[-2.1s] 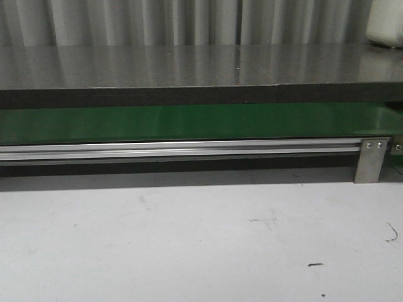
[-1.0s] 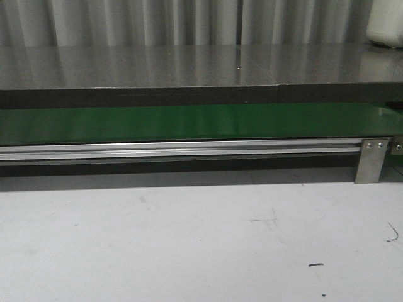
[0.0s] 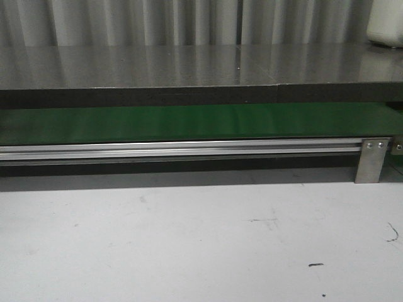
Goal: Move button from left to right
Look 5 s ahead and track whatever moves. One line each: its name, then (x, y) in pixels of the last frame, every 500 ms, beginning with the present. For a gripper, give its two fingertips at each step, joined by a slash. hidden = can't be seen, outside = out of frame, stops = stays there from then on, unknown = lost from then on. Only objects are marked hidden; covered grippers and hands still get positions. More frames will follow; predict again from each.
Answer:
black push button with orange cap: hidden hidden hidden (21, 114) (47, 114) (75, 114) (104, 113) (133, 113) (161, 112) (190, 112) (217, 110)

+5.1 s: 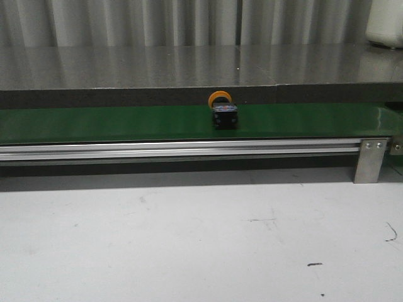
black push button with orange cap: (224, 110) (252, 109) (279, 109) (305, 108) (330, 108) (340, 107) hidden hidden hidden hidden hidden
black robot gripper: outside outside (384, 28)/(402, 30) (353, 62)/(388, 63) (323, 95)/(373, 95) (328, 105)/(358, 104) outside outside outside outside outside

